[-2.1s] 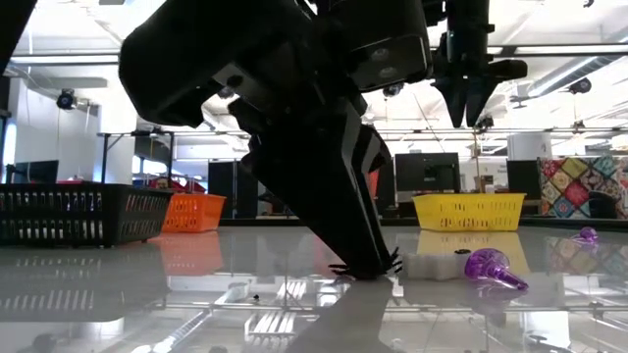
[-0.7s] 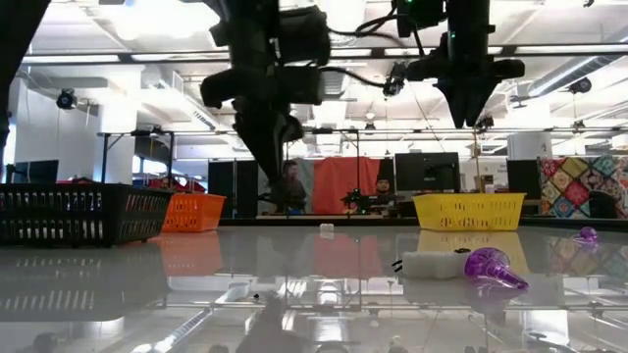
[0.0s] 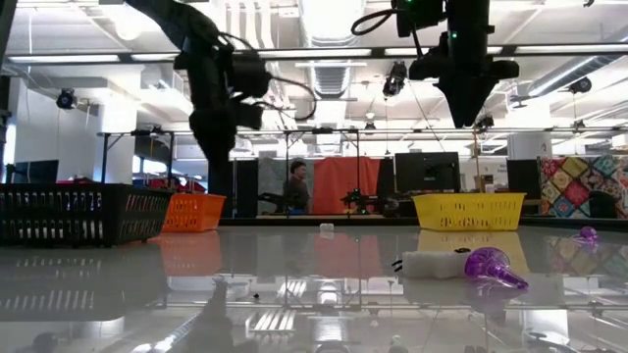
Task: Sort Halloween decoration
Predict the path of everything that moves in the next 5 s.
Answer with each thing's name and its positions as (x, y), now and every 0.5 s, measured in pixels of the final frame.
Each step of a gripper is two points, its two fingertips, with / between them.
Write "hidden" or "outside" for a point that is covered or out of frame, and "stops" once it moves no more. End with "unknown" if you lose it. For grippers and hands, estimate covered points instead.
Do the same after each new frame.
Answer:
black toy spider: (220, 171) (201, 192) hidden hidden hidden hidden hidden hidden hidden hidden hidden
small white decoration: (327, 227) (327, 227) (327, 227) (327, 227) (327, 227) (327, 227) (327, 227) (327, 227) (329, 227) (326, 223) (299, 195)
robot's left gripper: (223, 182)/(223, 182) (200, 193)/(200, 193) (187, 194)/(187, 193) (190, 169)/(192, 167) (193, 148)/(194, 145) stops
robot's right gripper: (461, 127)/(468, 127) (462, 127)/(467, 126) (461, 127)/(466, 127) (405, 138)/(410, 138) (355, 169)/(364, 171) (324, 189)/(339, 193) (315, 215)/(330, 218) (322, 224)/(336, 226) (328, 236)/(339, 237) (329, 240)/(330, 240) (307, 209)/(308, 209)

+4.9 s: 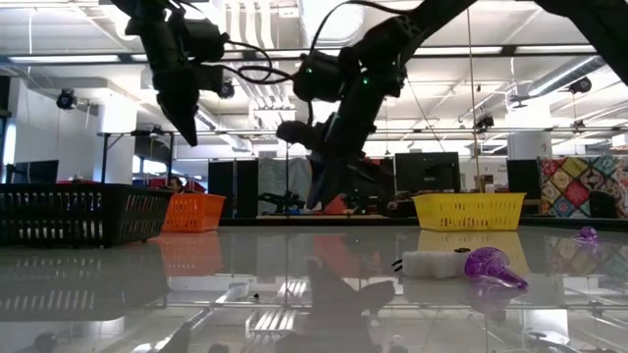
small white decoration: (316, 206) (234, 151) (194, 129) (174, 98) (172, 104) (170, 110) (149, 130) hidden hidden hidden hidden
robot's left gripper: (192, 145)/(192, 142) (190, 141)/(189, 138) (189, 131)/(188, 129) (195, 120)/(194, 117) (200, 108)/(199, 105) (198, 109)/(197, 106) (197, 109)/(196, 106) (196, 109)/(195, 106) (196, 109)/(194, 106) (170, 116)/(166, 109) (123, 144)/(117, 135)
robot's right gripper: (314, 211)/(315, 211) (232, 156)/(232, 157) (193, 130)/(194, 131) (170, 99)/(171, 100) (151, 72)/(151, 73) (169, 89)/(169, 91) (132, 126)/(133, 127) (135, 149)/(136, 150) (124, 147)/(136, 161) (215, 156)/(229, 162) (332, 131)/(342, 128)

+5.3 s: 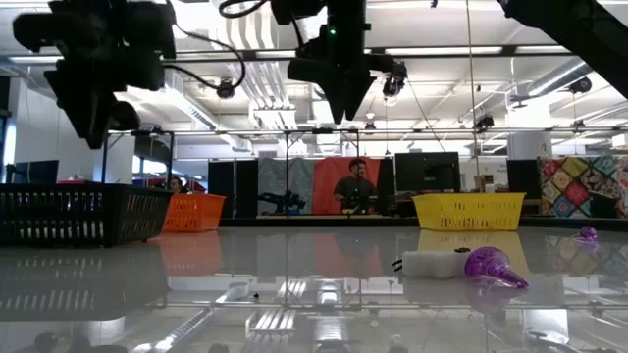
robot's left gripper: (89, 146)/(81, 137) outside outside outside outside outside outside outside outside outside outside
robot's right gripper: (340, 123)/(350, 120) (355, 122)/(362, 119) (361, 107)/(369, 105) (361, 108)/(369, 106) (360, 108)/(368, 107) (360, 108)/(368, 107) (360, 109)/(368, 107) (361, 109)/(368, 107) (361, 109)/(368, 107) (370, 76)/(378, 75) (383, 40)/(391, 43)

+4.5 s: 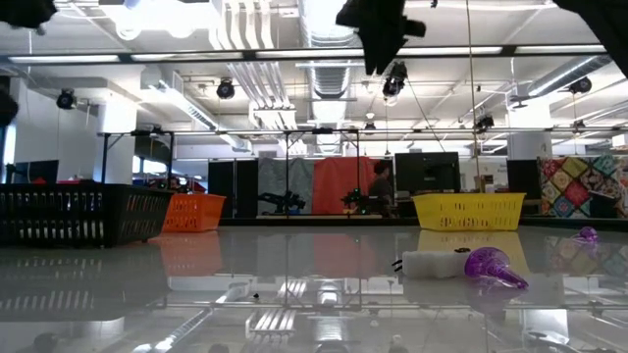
translucent purple decoration: hidden hidden (107, 64) (230, 82) (282, 80) (313, 89) (326, 99) (332, 92) (339, 85) (334, 133) (329, 180)
robot's left gripper: outside outside (127, 56)/(127, 56) (241, 77)/(241, 77) (286, 69)/(286, 69) (320, 86)/(320, 86) (329, 96)/(329, 96) (334, 91)/(334, 91) (340, 80)/(340, 80) (344, 62)/(344, 62) (344, 59)/(344, 59)
robot's right gripper: (370, 76)/(378, 75) (383, 40)/(391, 43) (387, 33)/(395, 36) (392, 36)/(400, 37) (392, 37)/(399, 38) (399, 42)/(407, 42) (401, 61)/(410, 60) (410, 91)/(419, 89) (384, 79)/(393, 82) (356, 72)/(362, 79) (342, 59)/(346, 65)

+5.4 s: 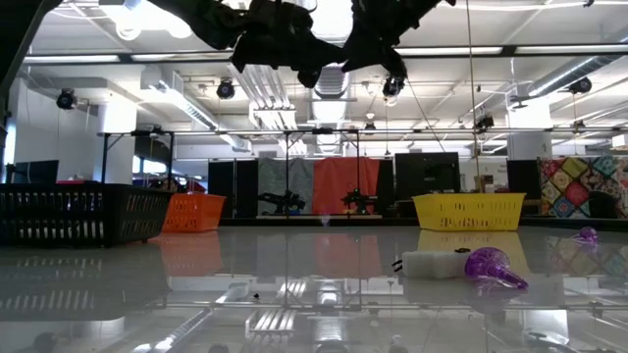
translucent purple decoration: (325, 218) (308, 222) (292, 226) (289, 227) (289, 227) (289, 227) (289, 227) (289, 226) (296, 225) (328, 217) (366, 184)
robot's left gripper: (345, 52)/(345, 52) (327, 77)/(327, 77) (315, 81)/(316, 78) (295, 82)/(297, 79) (285, 85)/(287, 83) (285, 86)/(287, 83) (284, 87)/(286, 84) (284, 87)/(286, 84) (284, 87)/(286, 85) (282, 88)/(285, 86) (273, 97)/(274, 95)
robot's right gripper: (335, 64)/(340, 70) (336, 70)/(340, 76) (327, 123)/(331, 127) (310, 166)/(317, 170) (284, 189)/(291, 193) (284, 213)/(291, 214) (280, 221)/(288, 223) (285, 229)/(290, 230) (296, 229)/(296, 229) (330, 217)/(330, 217) (361, 180)/(361, 180)

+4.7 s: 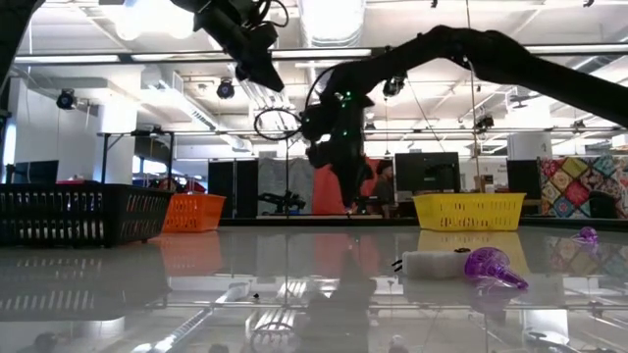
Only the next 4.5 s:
translucent purple decoration: (348, 208) (378, 169) (428, 185) (461, 195) hidden hidden hidden hidden hidden hidden
robot's left gripper: (280, 90)/(282, 88) (269, 100)/(270, 97) (268, 100)/(268, 98) (268, 100)/(268, 98) (252, 107)/(252, 104) (246, 94)/(244, 87) (243, 88)/(239, 80) stops
robot's right gripper: (348, 207)/(348, 207) (377, 166)/(377, 167) (430, 175)/(430, 175) (464, 192)/(464, 192) (465, 188)/(471, 187) (457, 141)/(470, 142) (477, 114)/(494, 118) (546, 104)/(576, 105) outside outside

